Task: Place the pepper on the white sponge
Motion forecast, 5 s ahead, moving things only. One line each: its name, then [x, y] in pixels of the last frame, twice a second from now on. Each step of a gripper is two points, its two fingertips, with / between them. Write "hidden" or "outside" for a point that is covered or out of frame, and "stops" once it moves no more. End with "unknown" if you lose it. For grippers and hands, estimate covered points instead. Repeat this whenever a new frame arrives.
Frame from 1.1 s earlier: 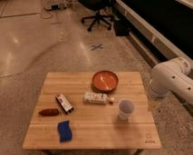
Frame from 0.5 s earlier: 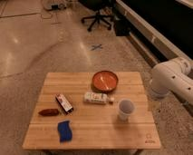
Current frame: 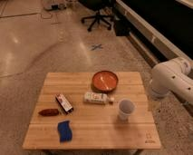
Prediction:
robot's right gripper: [148, 110]/[143, 92] [148, 110]/[143, 92] [148, 110]/[143, 92] [130, 109]/[123, 91] [103, 110]/[94, 93] [82, 113]/[72, 99] [75, 116]/[64, 102] [72, 117]/[61, 104] [63, 115]/[52, 103] [59, 115]/[48, 104] [53, 116]/[42, 106]

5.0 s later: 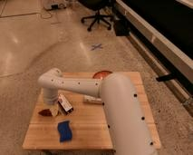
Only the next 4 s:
dark red pepper: [49, 112] [50, 112] [51, 112] [50, 117] [49, 122] [55, 128] [59, 130] [61, 131] [61, 131]
robot's right gripper: [53, 116]/[42, 106] [51, 118]/[40, 109] [50, 115]/[45, 111] [50, 115]/[47, 112] [48, 125]/[44, 122] [55, 130]/[51, 127] [62, 136]/[52, 126] [66, 137]/[52, 122] [67, 137]/[53, 122]

